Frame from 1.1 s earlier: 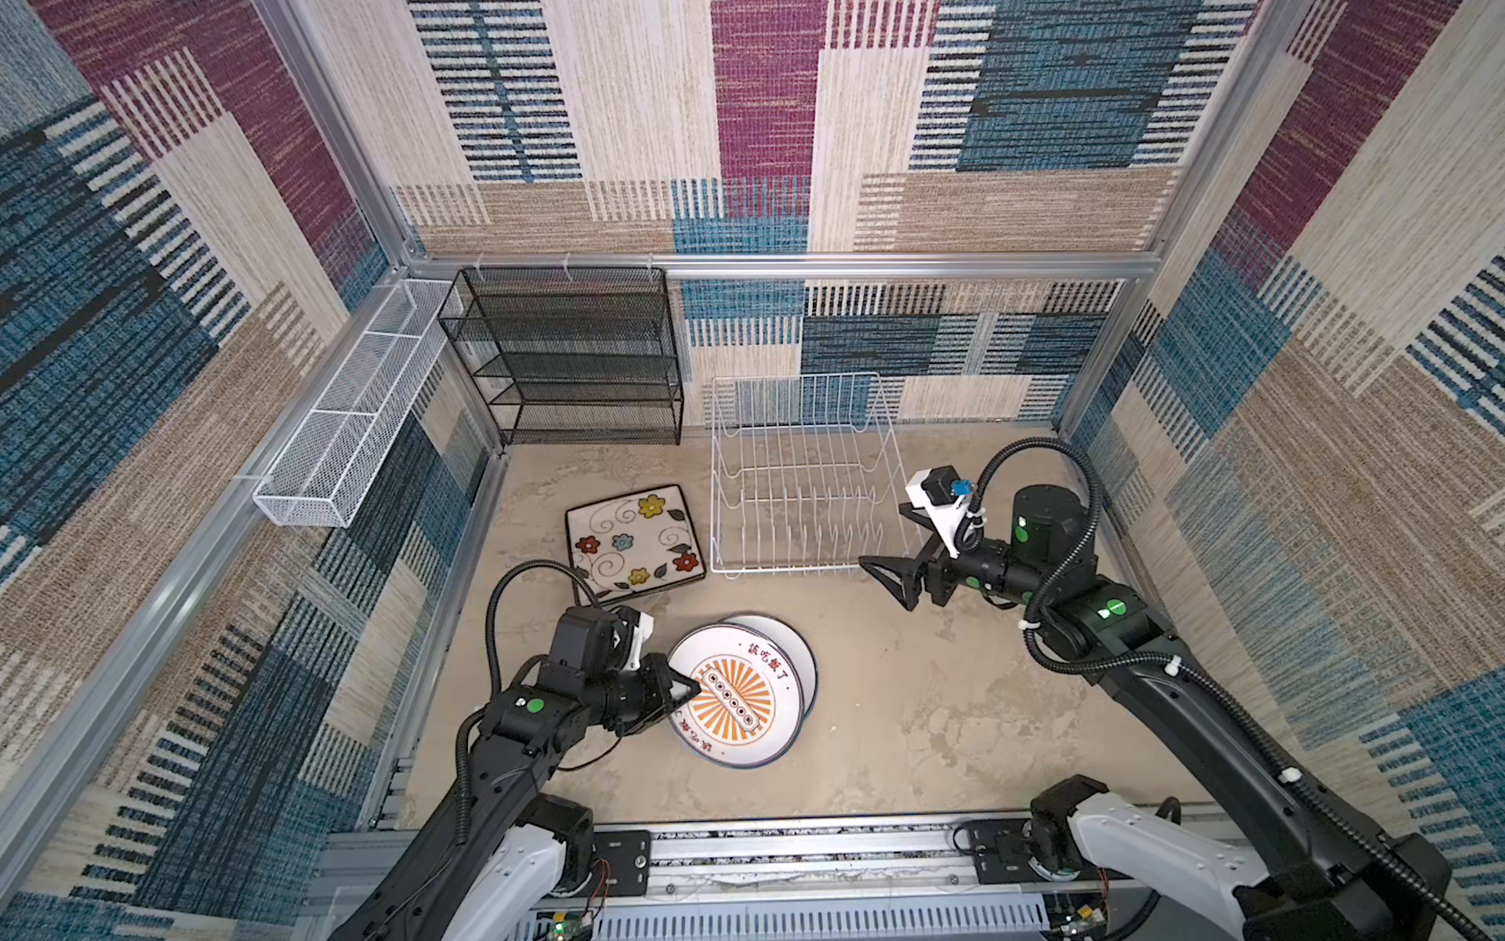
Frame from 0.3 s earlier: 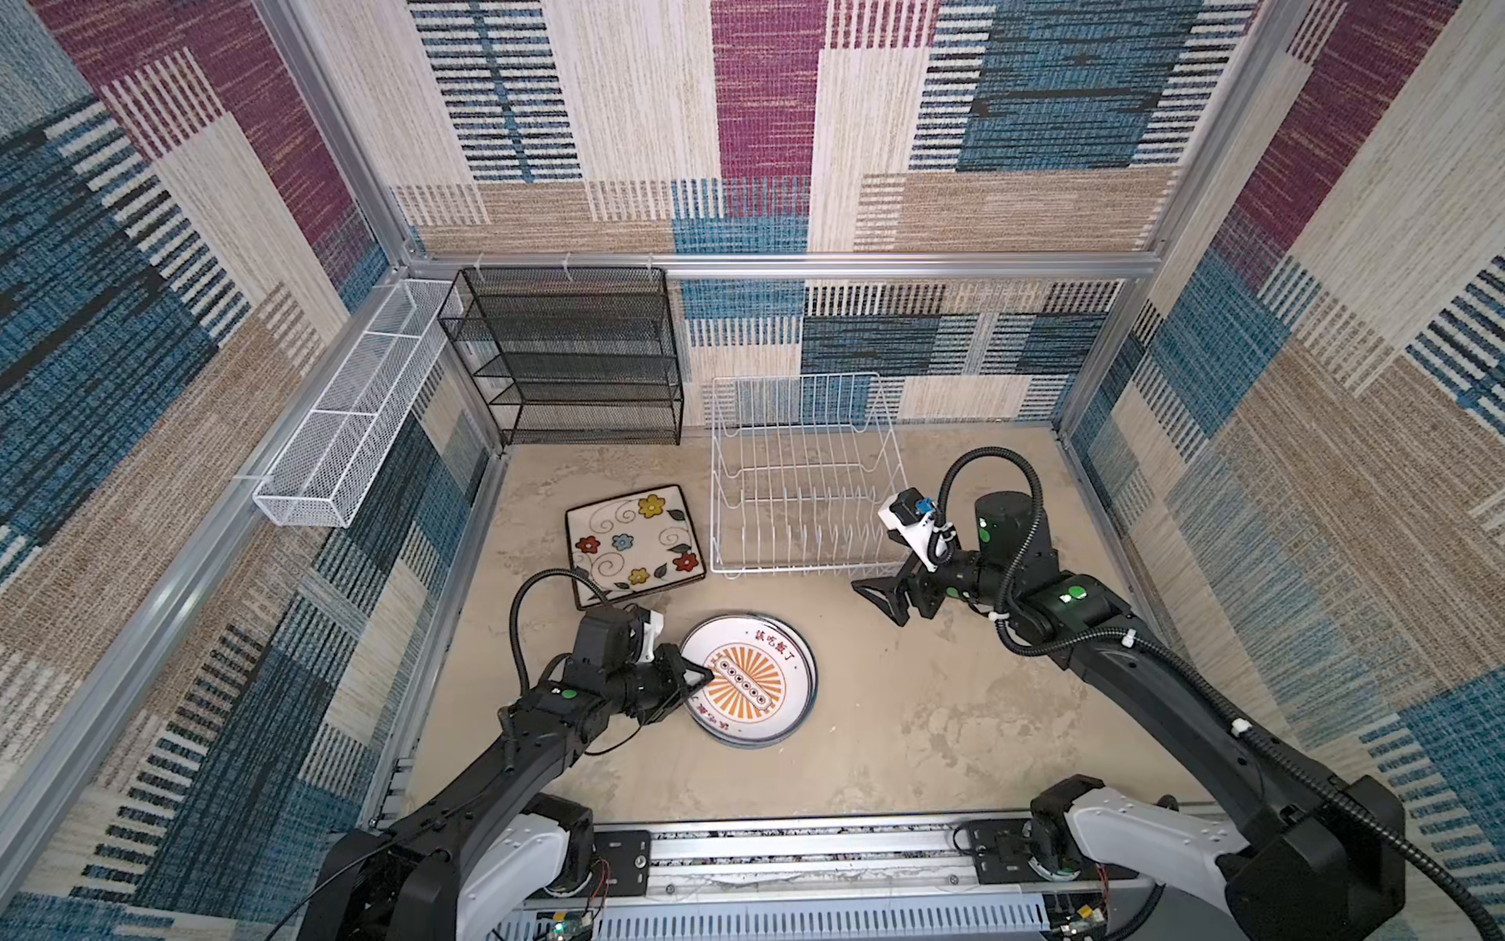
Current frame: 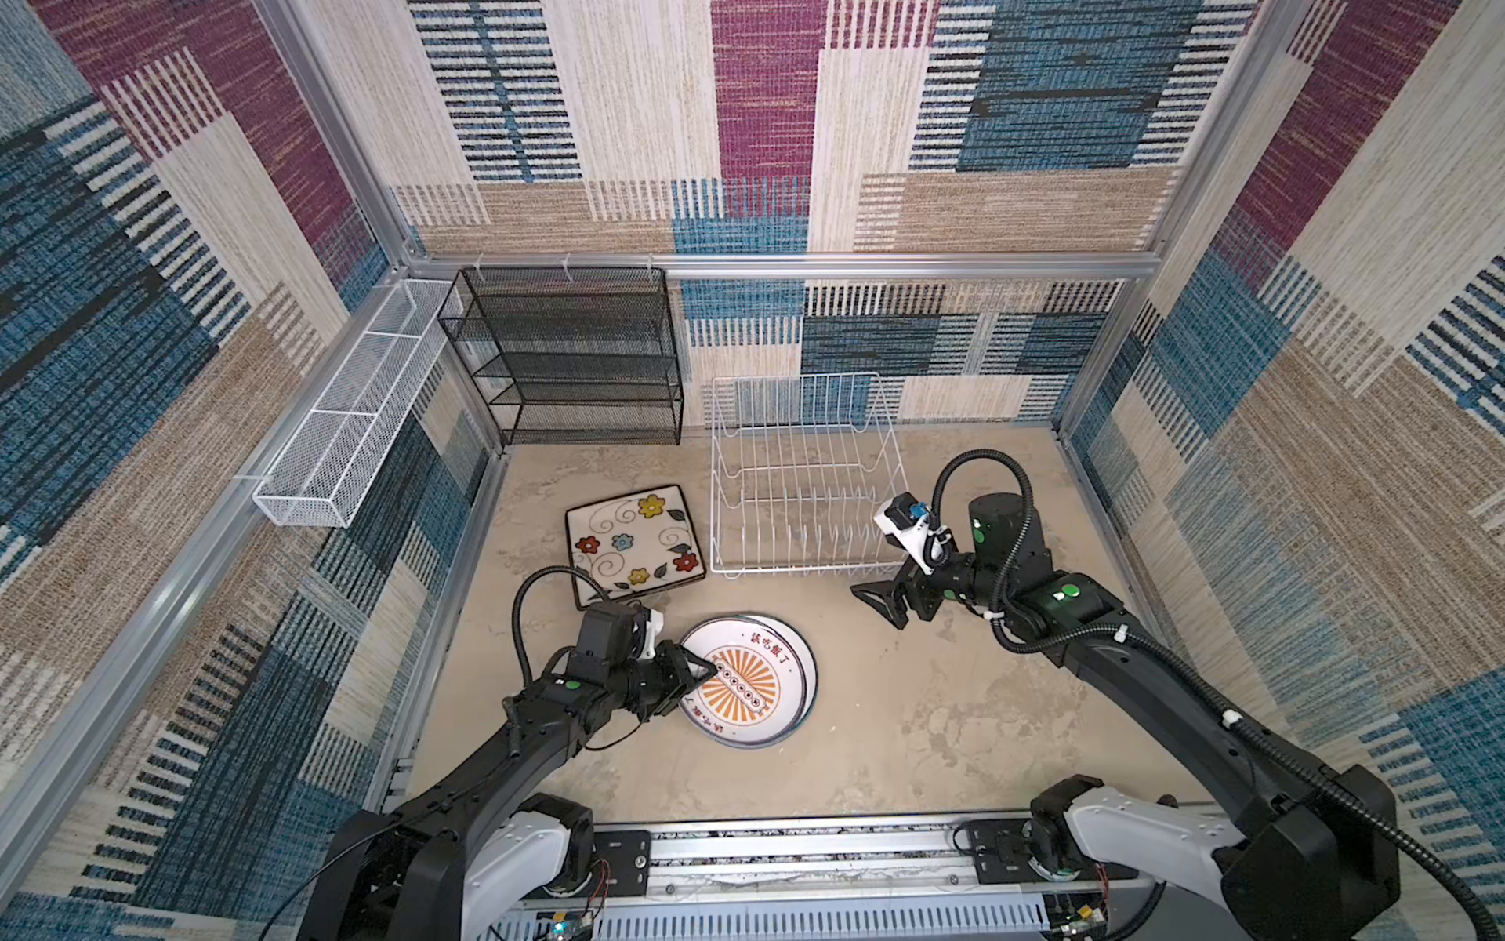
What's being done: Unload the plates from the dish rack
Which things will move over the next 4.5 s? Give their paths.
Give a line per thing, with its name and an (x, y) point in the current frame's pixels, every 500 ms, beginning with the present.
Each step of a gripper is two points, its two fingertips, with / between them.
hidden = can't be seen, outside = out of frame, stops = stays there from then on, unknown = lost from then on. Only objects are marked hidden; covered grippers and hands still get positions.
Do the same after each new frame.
robot's left gripper: (703, 682)/(715, 670) (681, 683)/(706, 661) (678, 681)/(705, 662) (670, 671)/(700, 652) (578, 600)/(644, 586) (550, 604)/(613, 595) (538, 595)/(598, 581) (542, 574)/(601, 563) (550, 573)/(608, 563) (553, 570)/(611, 562)
robot's right gripper: (852, 589)/(885, 541) (850, 582)/(885, 534) (853, 587)/(888, 538) (856, 582)/(894, 536) (926, 528)/(990, 514) (990, 556)/(1056, 567) (983, 556)/(1047, 563) (973, 546)/(1033, 549) stops

